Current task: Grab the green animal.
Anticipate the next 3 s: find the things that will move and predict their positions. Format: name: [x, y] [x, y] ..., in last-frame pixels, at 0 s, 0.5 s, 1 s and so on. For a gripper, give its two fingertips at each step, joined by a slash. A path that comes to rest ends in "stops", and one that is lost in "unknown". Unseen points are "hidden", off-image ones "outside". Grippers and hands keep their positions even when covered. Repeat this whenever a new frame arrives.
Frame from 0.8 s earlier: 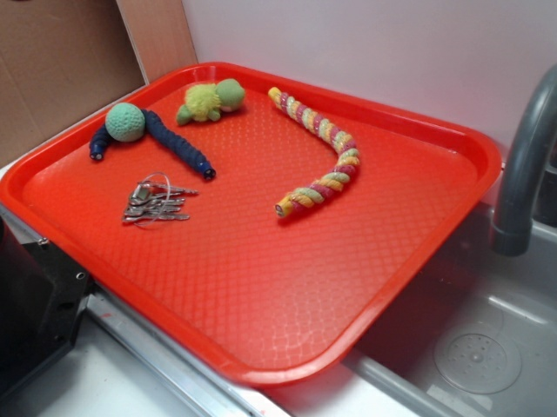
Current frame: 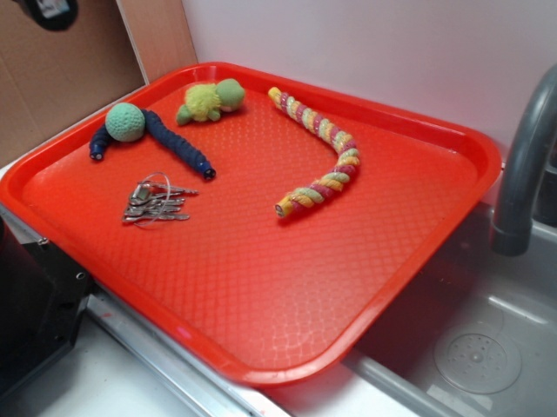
green plush turtle: [211, 101] [211, 101] [211, 101] [211, 101] [213, 99] [197, 75] [164, 37]
robot's right gripper: outside/[64, 17] [107, 25]/[127, 52] [148, 49]/[170, 79] [181, 82]/[200, 111] [193, 98]/[209, 125] [191, 109]/[201, 126] [141, 51]/[160, 61]

